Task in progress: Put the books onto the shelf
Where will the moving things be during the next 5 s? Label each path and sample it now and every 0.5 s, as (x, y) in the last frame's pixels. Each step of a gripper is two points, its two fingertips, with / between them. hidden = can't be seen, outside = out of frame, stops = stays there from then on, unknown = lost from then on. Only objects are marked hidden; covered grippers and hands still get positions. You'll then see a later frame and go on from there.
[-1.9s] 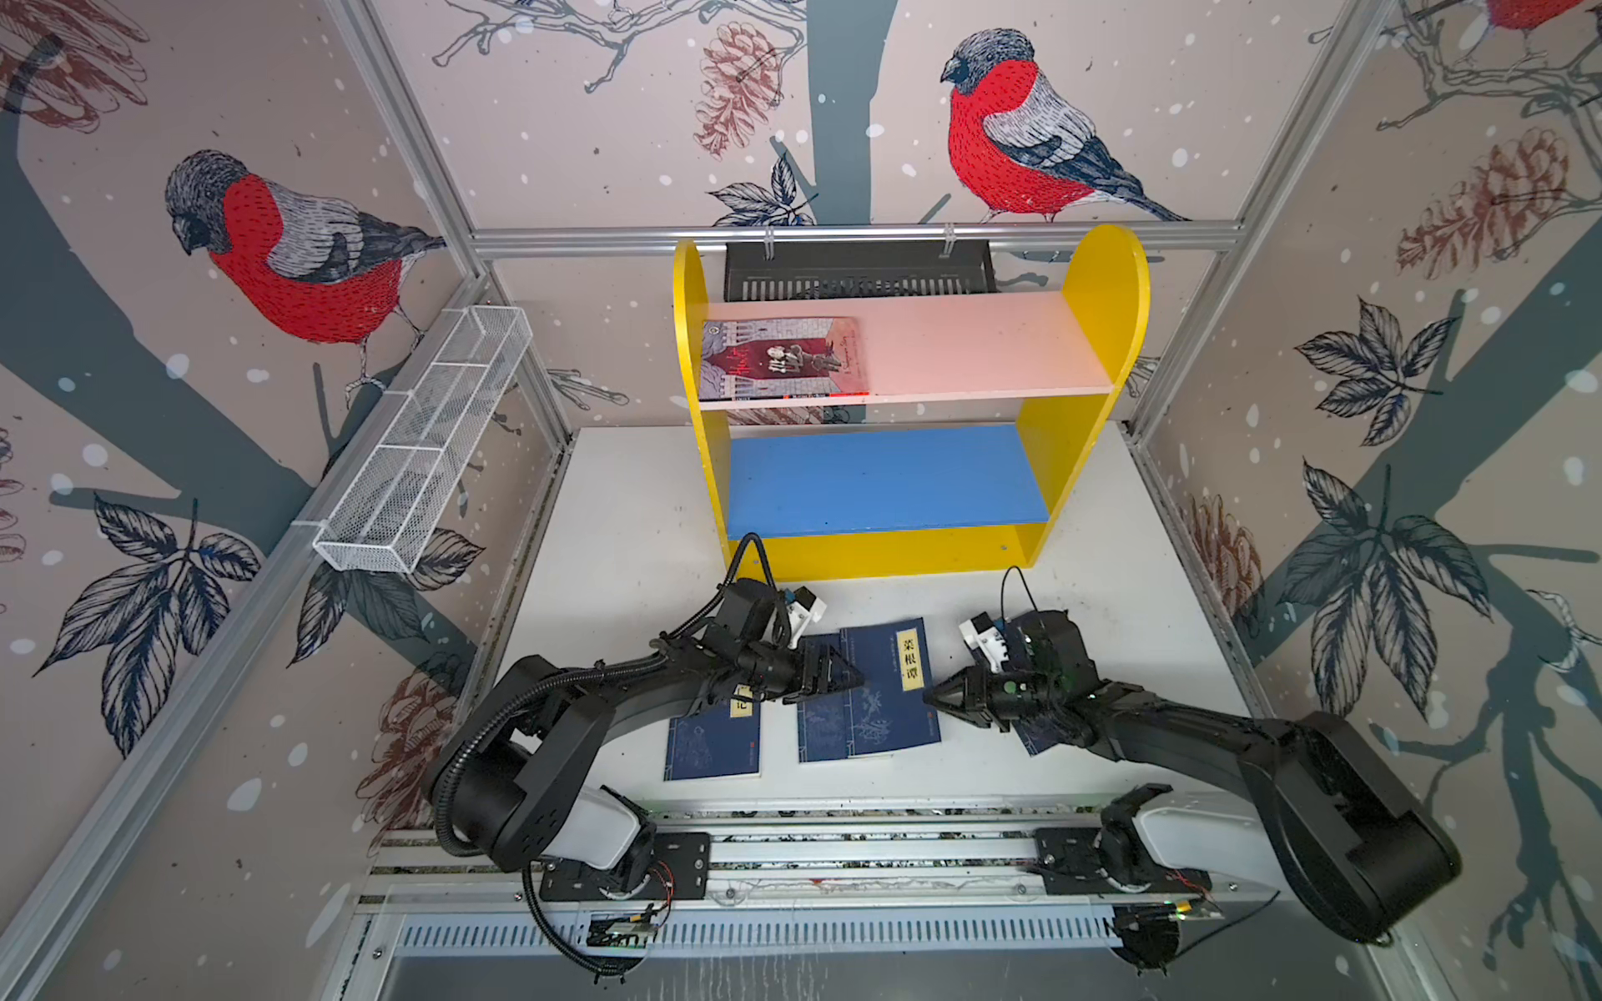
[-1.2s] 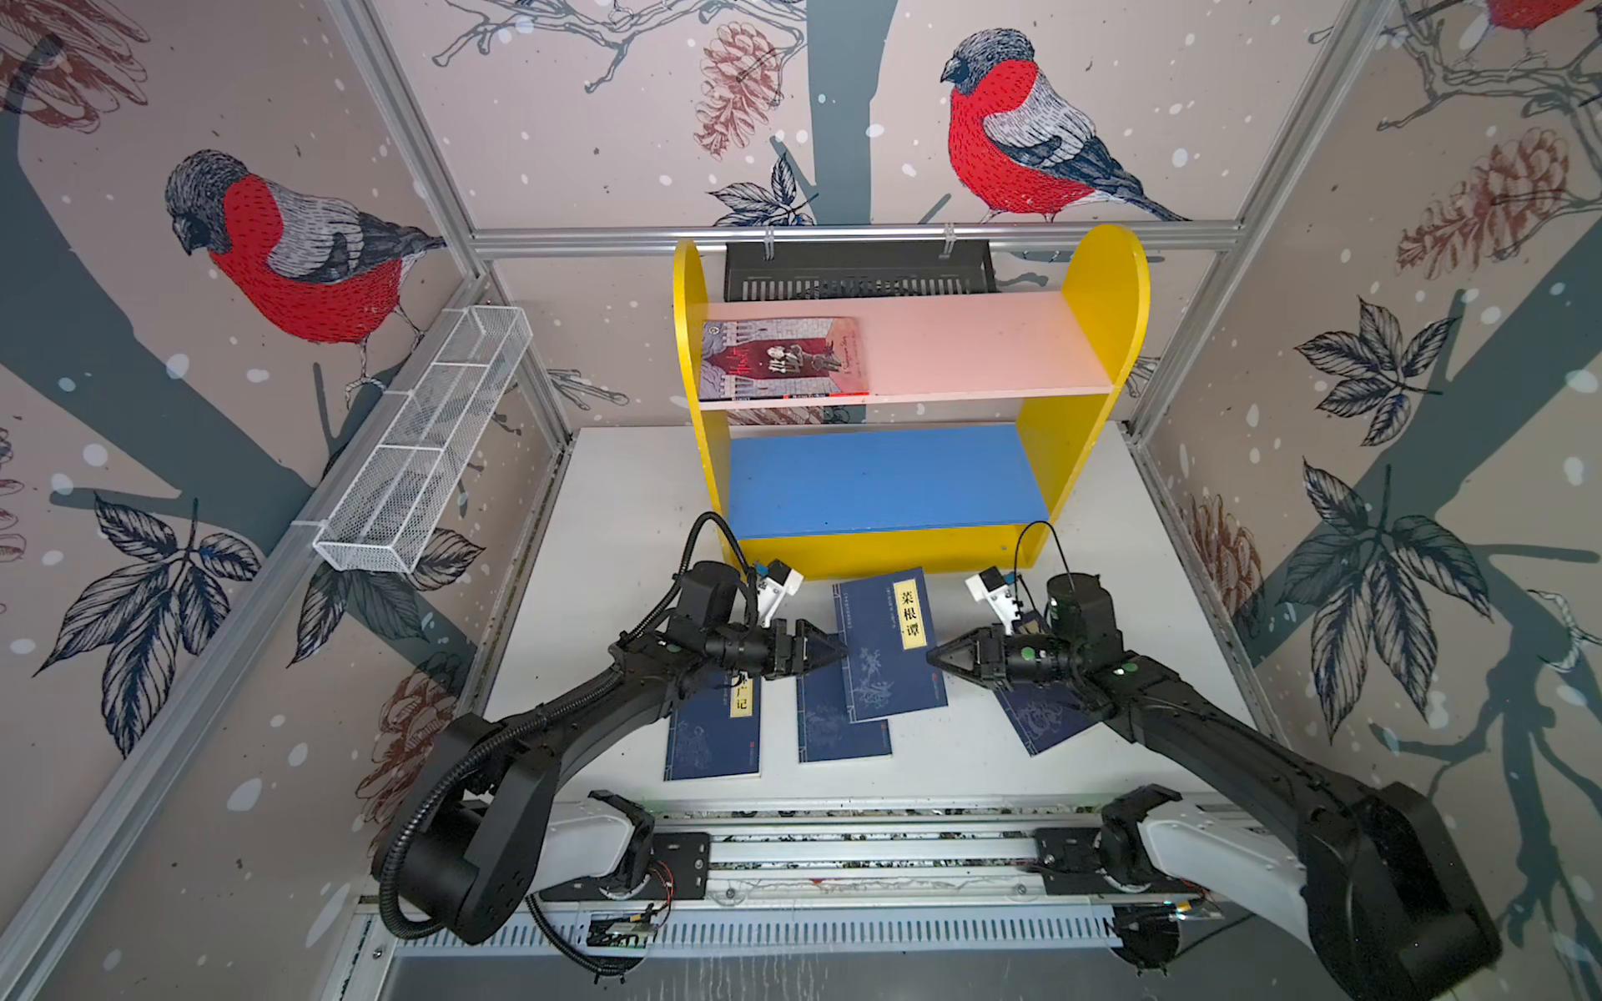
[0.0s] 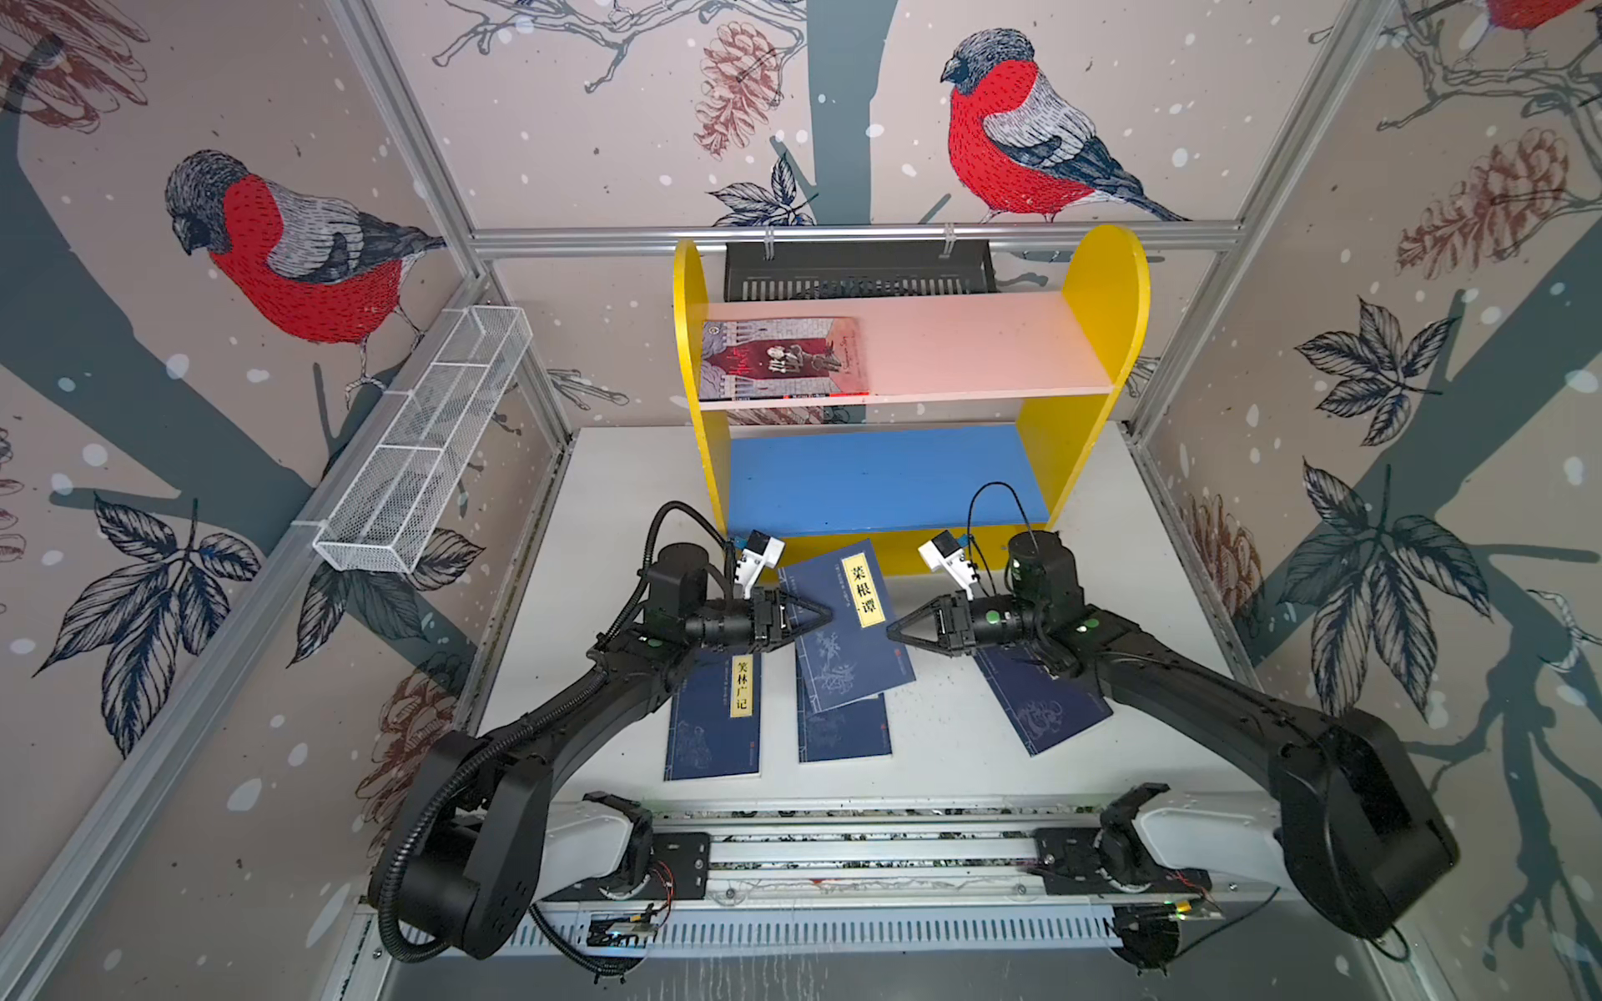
dark blue book with yellow label: (849, 626) (826, 606) (816, 588) (816, 579) (815, 574) (811, 579) (809, 586) (817, 604) (826, 623) (833, 631) (829, 600)
robot's left gripper: (823, 621)/(830, 615) (809, 598)/(811, 596) (798, 579)/(799, 577) (798, 572)/(800, 569) (798, 571)/(799, 568) (792, 576)/(793, 573) (772, 584)/(784, 569) (761, 600)/(780, 593) (784, 617)/(790, 615) (788, 620)/(789, 620) (787, 587)/(788, 586)
robot's right gripper: (888, 633)/(889, 633) (886, 616)/(894, 625) (884, 628)/(893, 642) (867, 627)/(874, 644) (834, 607)/(839, 623) (827, 606)/(827, 607) (830, 610)/(831, 611) (889, 621)/(889, 621) (893, 652)/(893, 651) (874, 650)/(875, 649) (883, 636)/(888, 635)

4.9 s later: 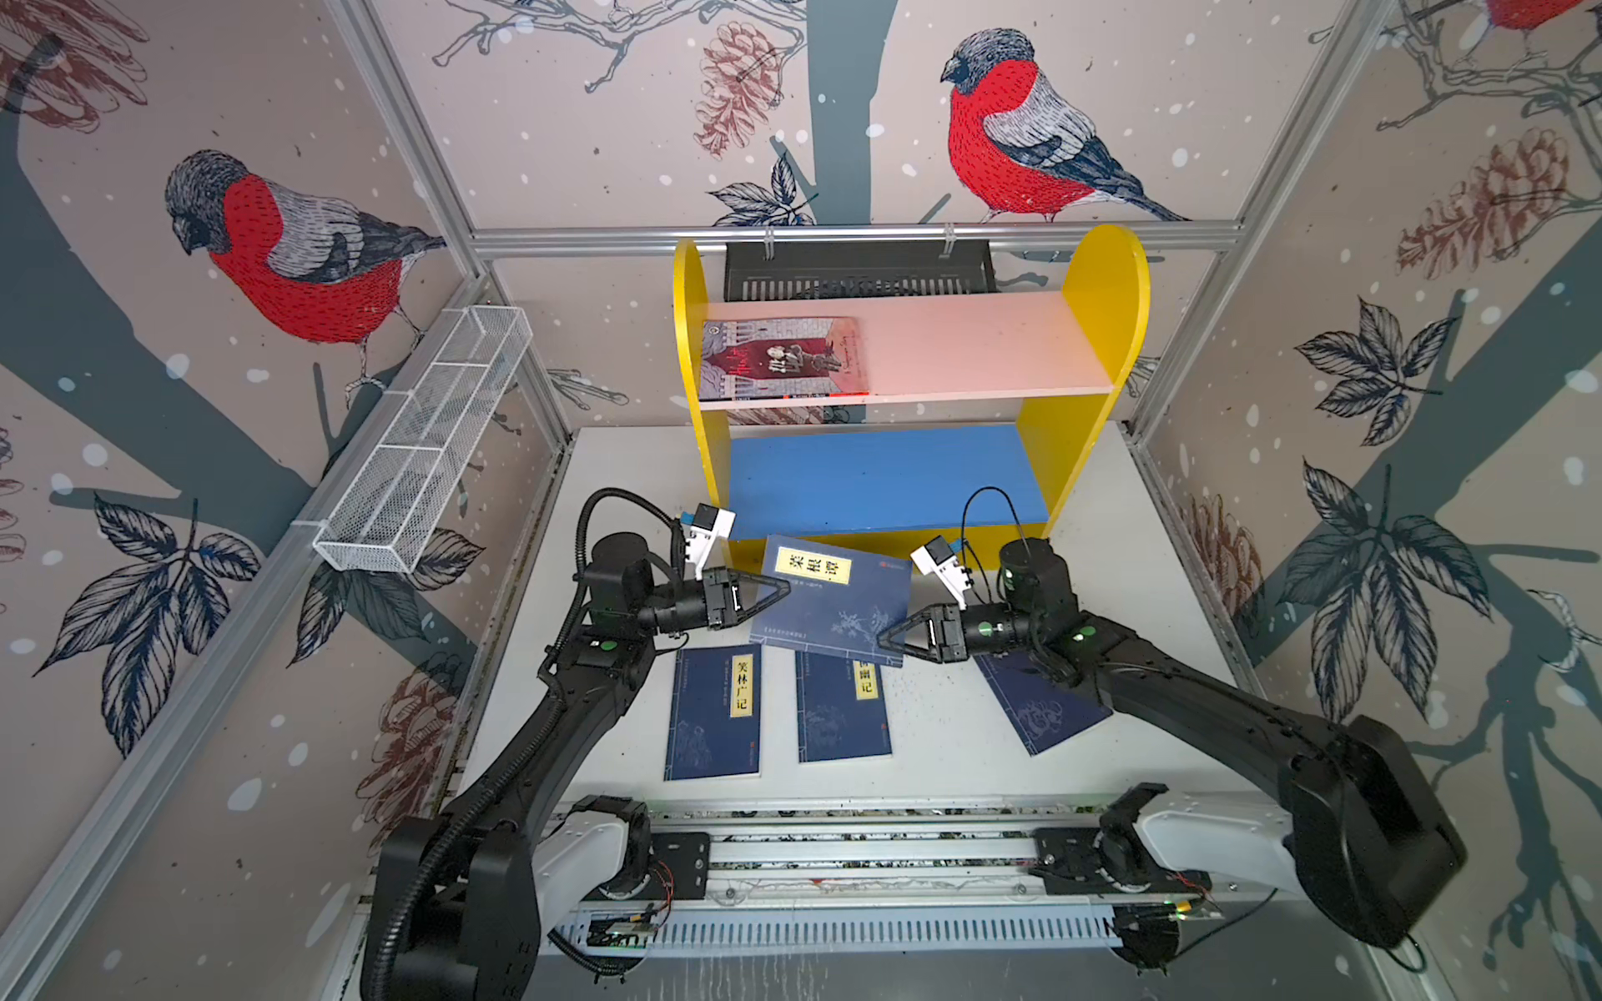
dark blue book with yellow label: (829, 601) (829, 597) (821, 585) (831, 551) (835, 518) (826, 493) (813, 485) stops
robot's left gripper: (788, 588)/(789, 588) (785, 582)/(785, 581) (778, 578)/(778, 576) (746, 563)/(759, 558) (732, 541)/(753, 543) (734, 547)/(755, 553) stops
robot's right gripper: (880, 640)/(885, 639) (881, 614)/(882, 614) (867, 603)/(867, 603) (877, 565)/(878, 566) (880, 531)/(880, 532) (864, 506)/(864, 507) (848, 495)/(849, 496) (838, 499)/(839, 501) (833, 496)/(836, 499) (831, 492)/(841, 501) (838, 486)/(854, 495)

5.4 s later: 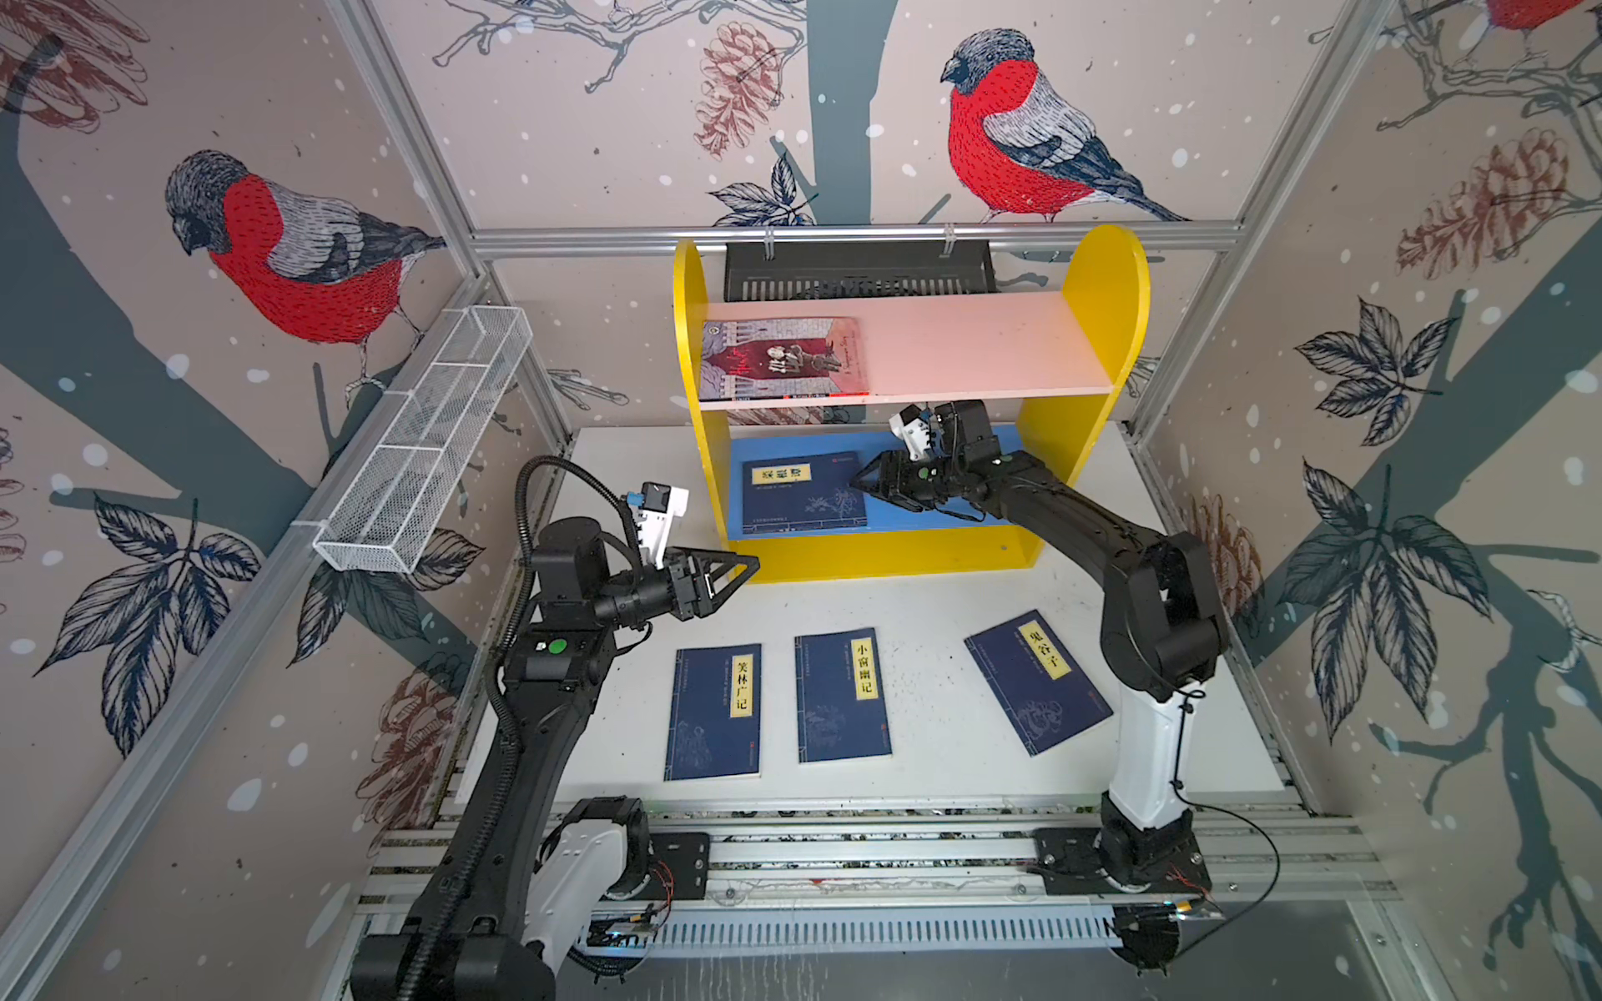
robot's left gripper: (737, 556)/(757, 562) (737, 558)/(757, 564) (737, 559)/(757, 565) (738, 558)/(757, 565) (739, 560)/(757, 566) (739, 560)/(757, 566) (739, 561)/(757, 567) (739, 561)/(757, 567) (736, 561)/(756, 566) (730, 583)/(752, 577) (742, 636)/(764, 620)
robot's right gripper: (851, 482)/(870, 491) (849, 483)/(868, 491) (843, 483)/(861, 491) (837, 483)/(855, 491) (835, 484)/(853, 492) (831, 484)/(849, 491) (829, 484)/(847, 492) (842, 480)/(861, 489) (851, 495)/(871, 503) (872, 557)/(894, 562) (890, 664)/(916, 669)

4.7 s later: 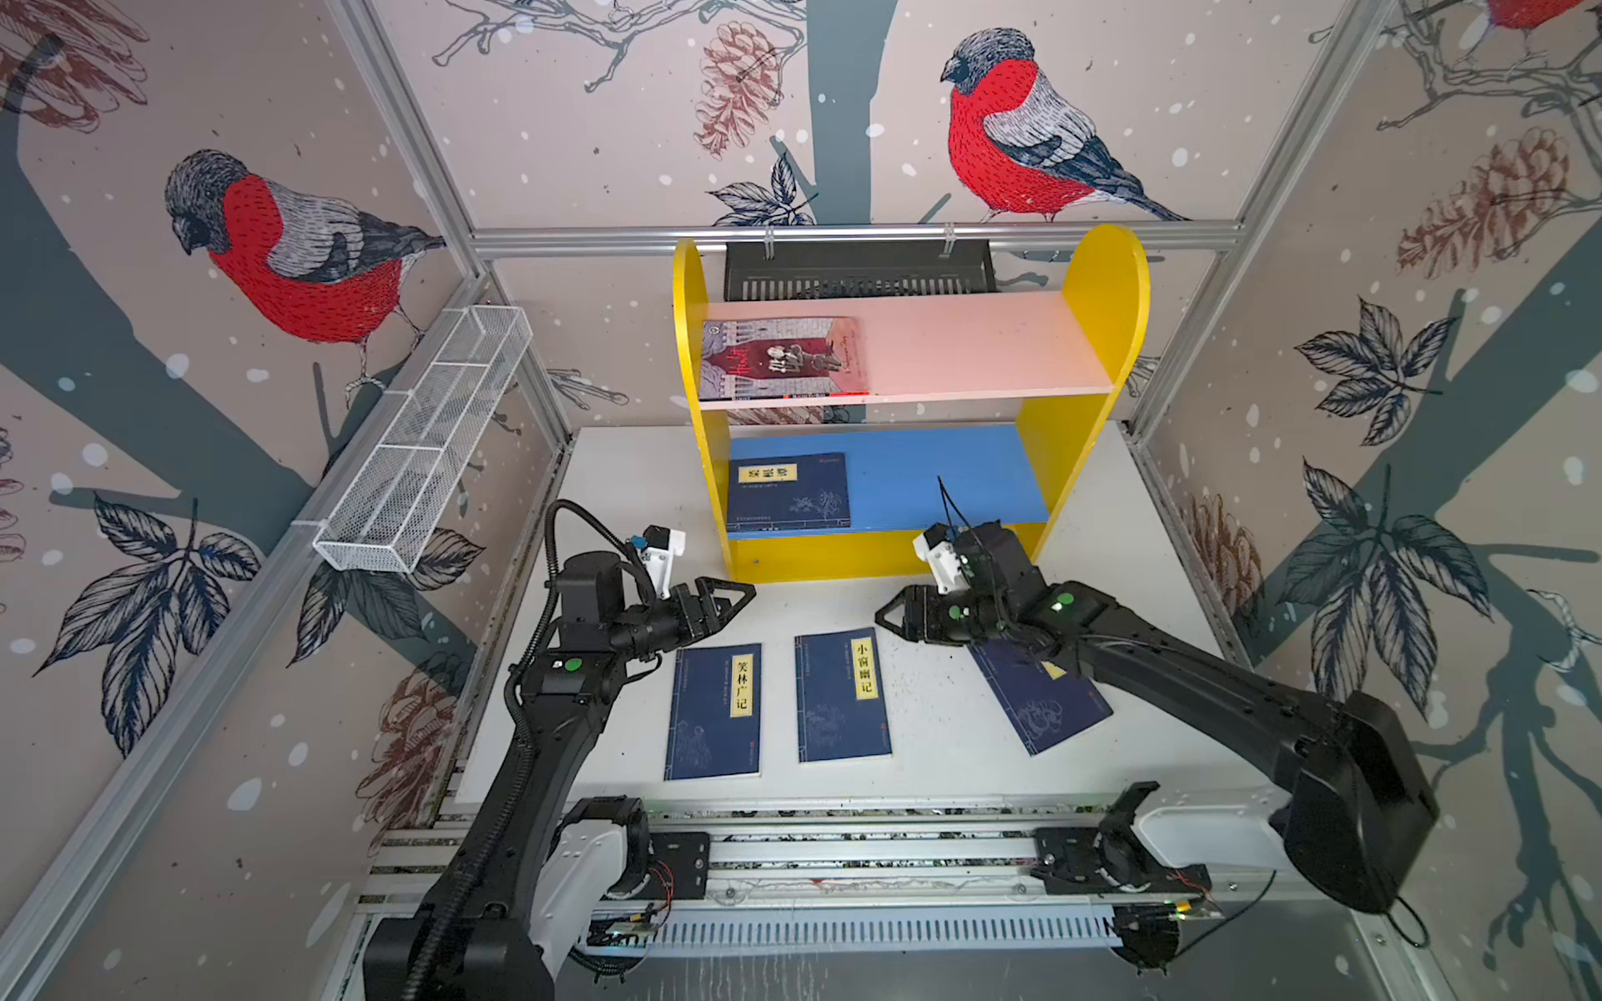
robot's left gripper: (732, 602)/(753, 591) (760, 651)/(783, 635) (782, 677)/(808, 668) (783, 697)/(814, 686) (790, 698)/(821, 685) (797, 698)/(826, 684) (797, 699)/(826, 685) (798, 698)/(826, 684) (799, 691)/(827, 677) (788, 689)/(817, 671) (801, 686)/(822, 666)
robot's right gripper: (877, 618)/(903, 622) (895, 681)/(921, 688) (891, 689)/(918, 697) (882, 695)/(908, 703) (867, 694)/(890, 702) (861, 694)/(882, 701) (867, 694)/(883, 701) (872, 689)/(878, 692) (873, 685)/(874, 685) (878, 668)/(879, 668) (873, 656)/(874, 657)

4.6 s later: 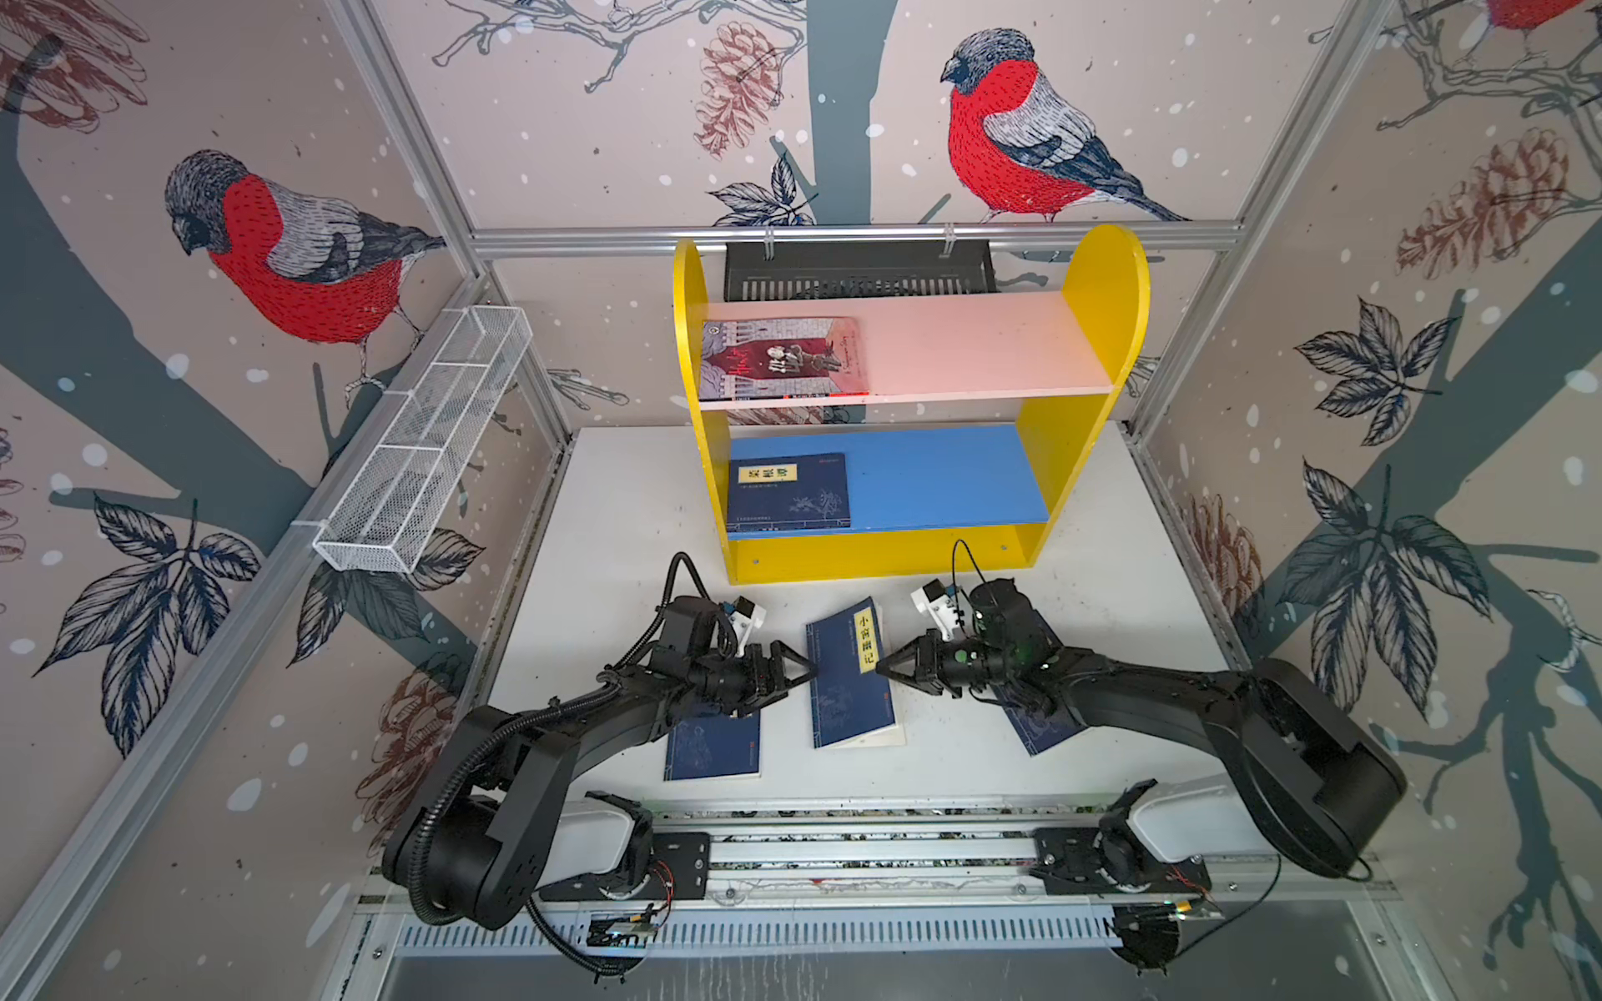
dark blue book with yellow label: (851, 676) (841, 667) (830, 659) (817, 649) (807, 629) (810, 593) (808, 553) (803, 550) (802, 549) (806, 551) (836, 566)
robot's left gripper: (789, 690)/(817, 672) (805, 682)/(823, 662) (815, 663)/(819, 657) (793, 643)/(795, 641) (794, 629)/(796, 628) (798, 596)/(800, 595) (795, 556)/(796, 554) (787, 554)/(787, 552) (785, 555)/(786, 553) (779, 570)/(783, 550) (751, 588)/(759, 570)
robot's right gripper: (878, 668)/(879, 669) (872, 655)/(873, 656) (868, 662)/(869, 663) (882, 642)/(898, 654) (885, 636)/(897, 648) (878, 628)/(887, 637) (851, 624)/(859, 630) (821, 606)/(824, 614) (818, 590)/(820, 595) (827, 579)/(828, 580) (871, 591)/(872, 591)

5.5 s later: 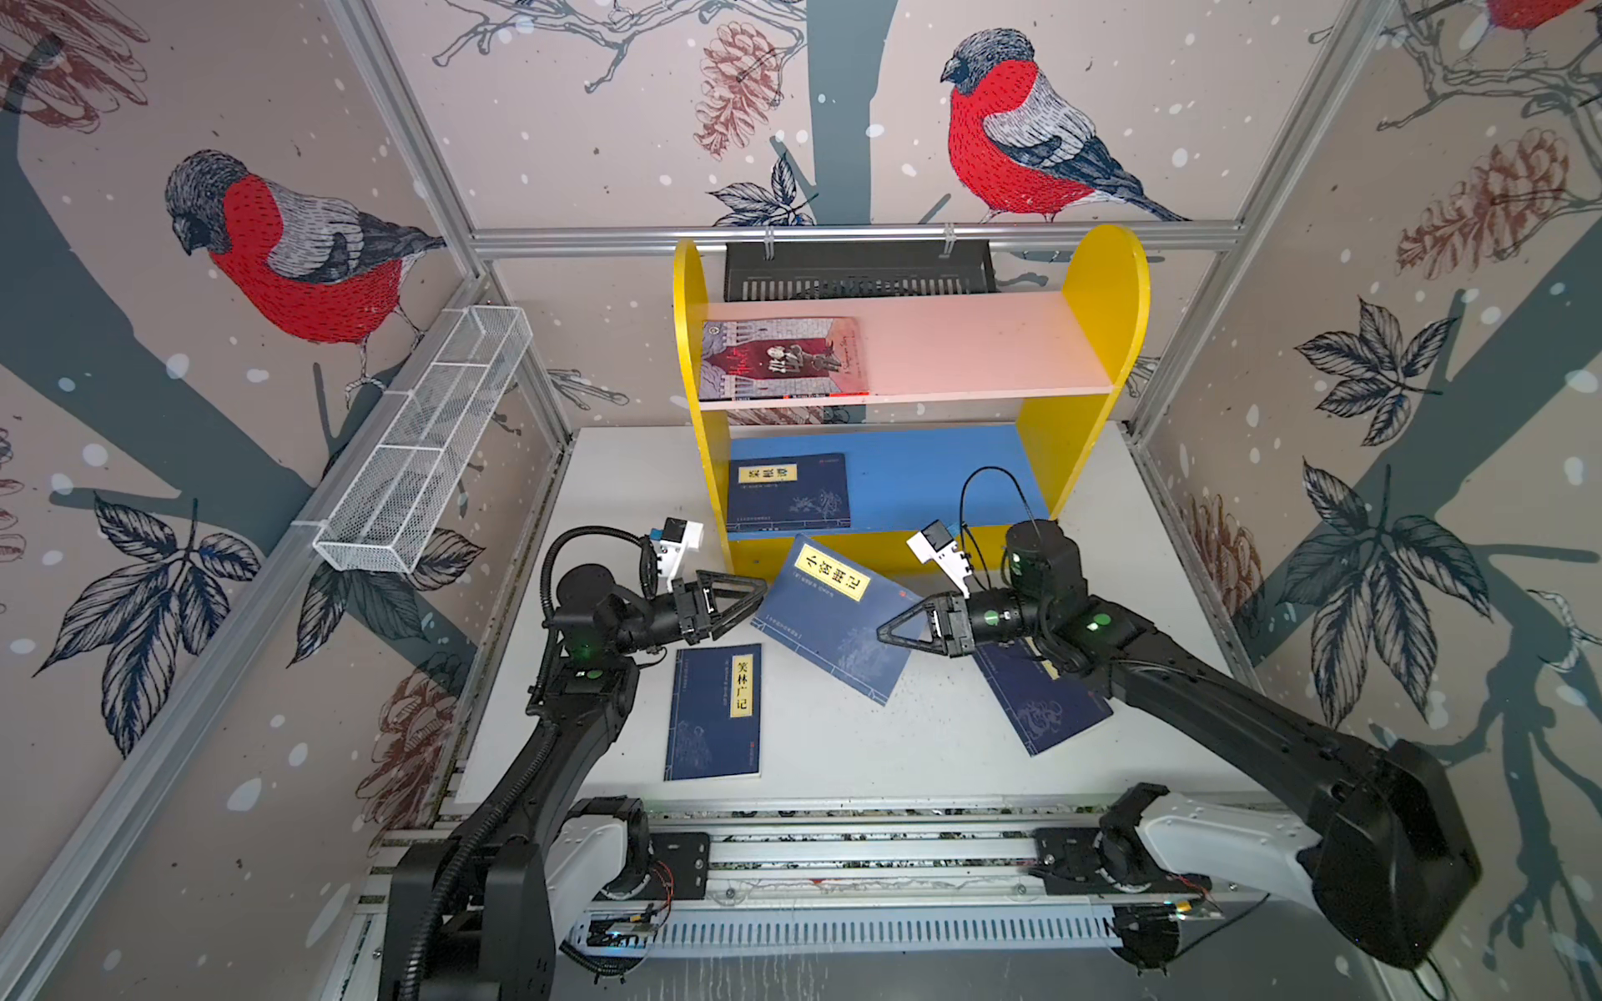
dark blue book with yellow label: (836, 618) (825, 632) (816, 627) (807, 607) (798, 588) (796, 586) (827, 550) (865, 512) (847, 493) (832, 482) (824, 480)
robot's left gripper: (764, 599)/(765, 587) (788, 612)/(788, 609) (789, 607)/(789, 607) (778, 577)/(778, 576) (767, 573)/(767, 571) (764, 571)/(764, 570) (738, 565)/(749, 554) (723, 553)/(740, 545) stops
robot's right gripper: (879, 633)/(879, 633) (868, 648)/(868, 647) (866, 644)/(868, 641) (871, 632)/(873, 634) (852, 629)/(856, 632) (839, 617)/(839, 617) (873, 577)/(873, 577) (902, 536)/(903, 537) (885, 518)/(886, 519) (867, 500)/(868, 502) (853, 495)/(854, 497)

